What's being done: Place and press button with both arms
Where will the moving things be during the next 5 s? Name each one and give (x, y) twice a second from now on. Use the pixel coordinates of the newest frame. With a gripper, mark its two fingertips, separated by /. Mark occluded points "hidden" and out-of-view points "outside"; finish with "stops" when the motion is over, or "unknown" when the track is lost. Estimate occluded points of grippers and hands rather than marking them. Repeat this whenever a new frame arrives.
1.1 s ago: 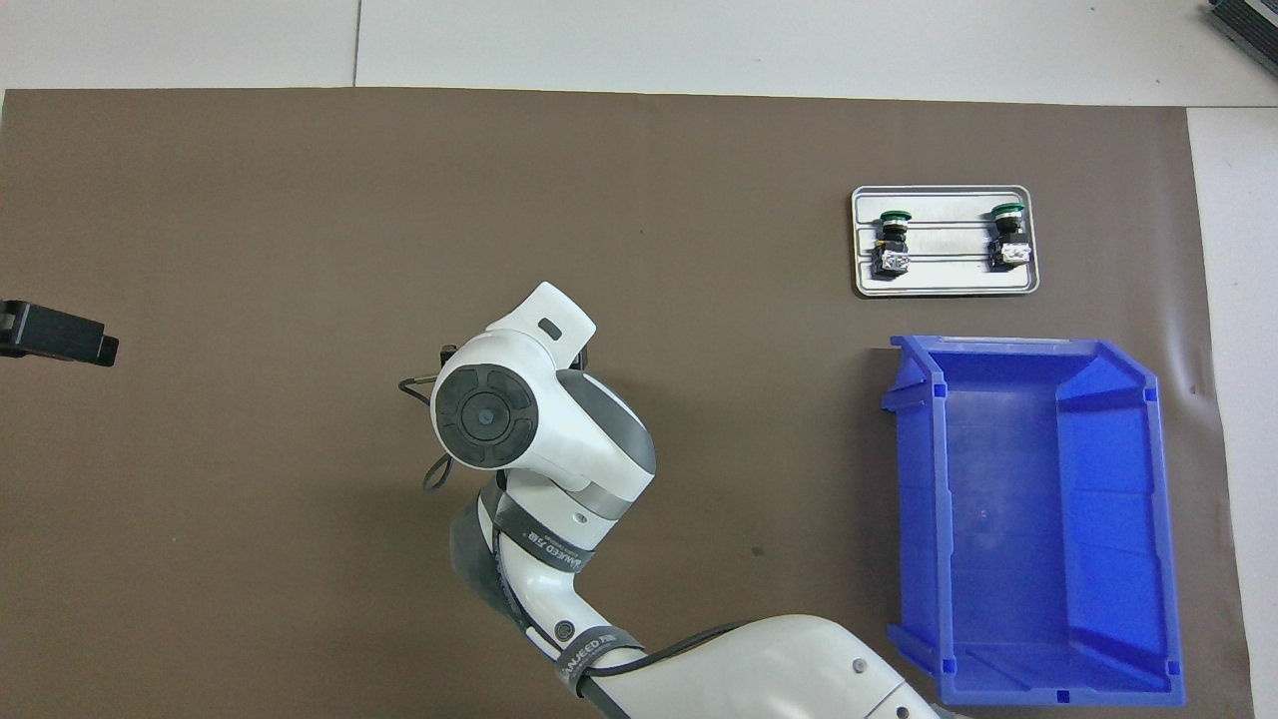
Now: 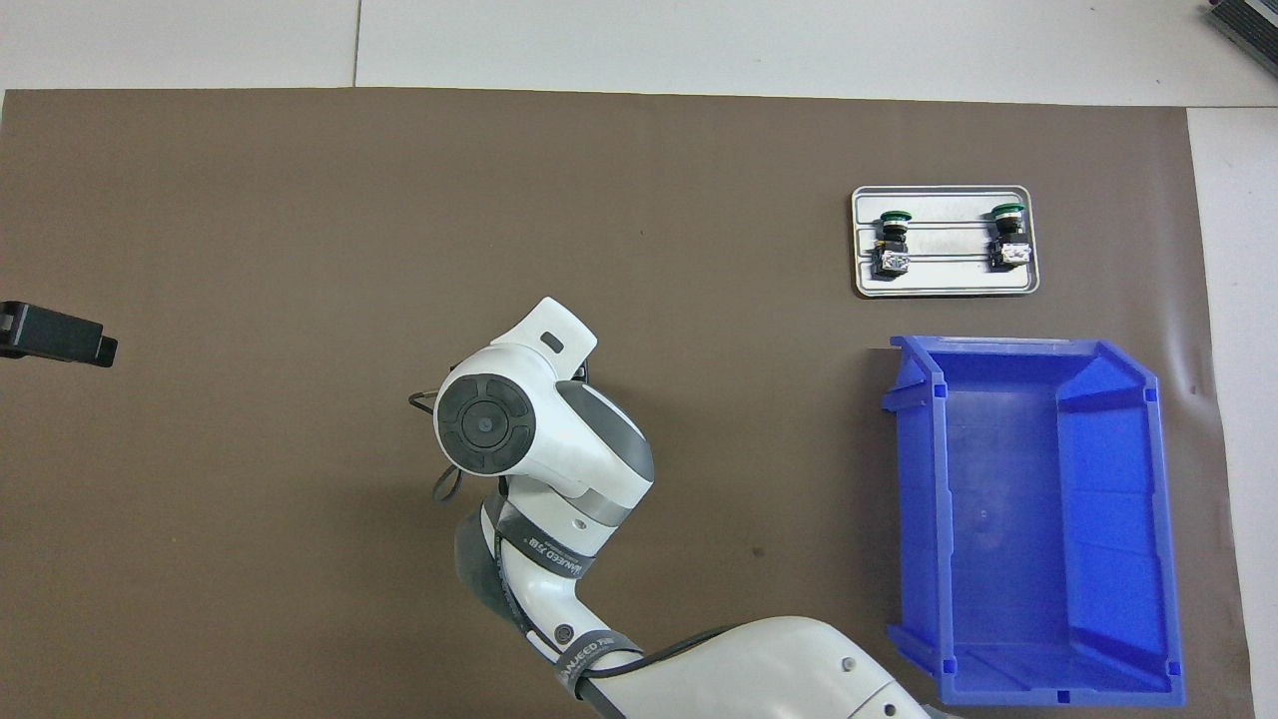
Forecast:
green push button: hidden hidden hidden hidden hidden hidden hidden hidden (1036, 377) (1024, 386) (1010, 387)
robot's right gripper: (561, 363)/(502, 366) (563, 373)/(504, 377) (555, 370)/(507, 374) (546, 368)/(518, 370) (558, 351)/(529, 352) (675, 282)/(641, 281) (883, 258)/(845, 260) (1052, 326)/(1016, 331) (1047, 382)/(1016, 386) (1032, 386)/(1003, 390) (1023, 386)/(994, 390)

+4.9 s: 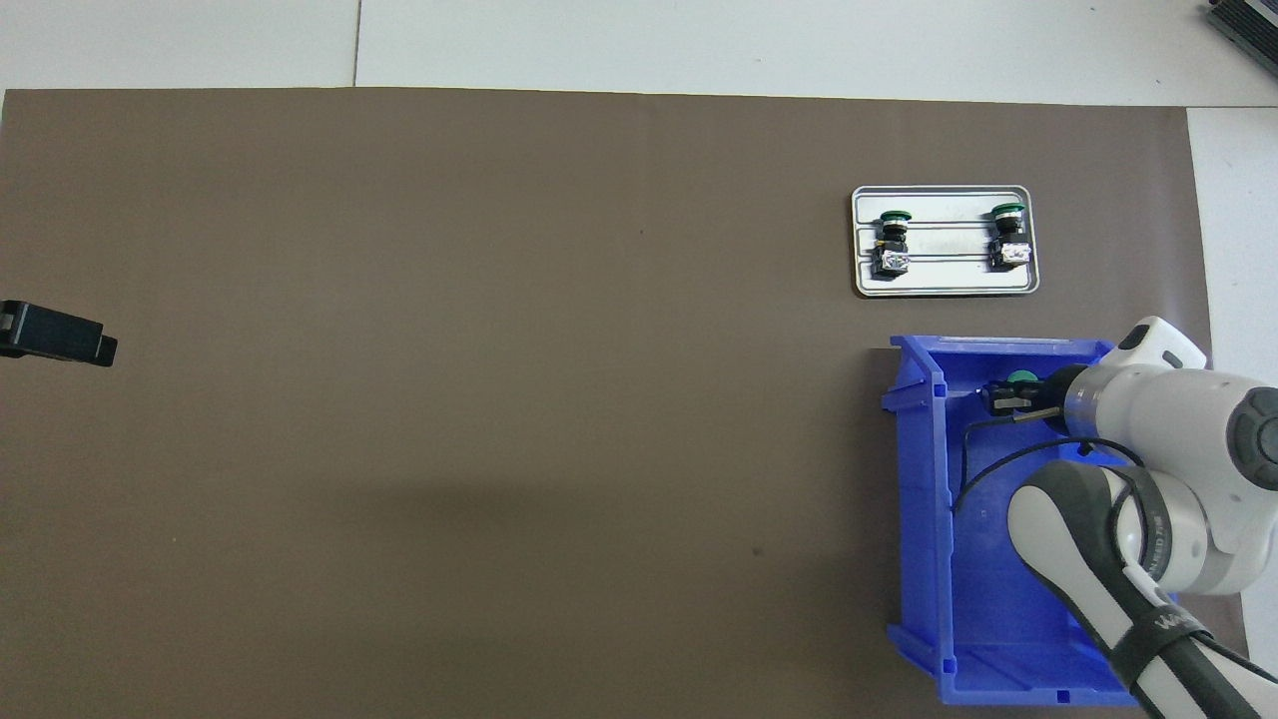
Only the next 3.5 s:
robot's right gripper: (1023, 386)/(995, 389) (1029, 388)/(988, 392) (1056, 382)/(983, 388) (1126, 352)/(1040, 353) (1276, 335)/(1166, 333) outside/(1221, 347) outside/(1203, 351) outside/(1196, 347)

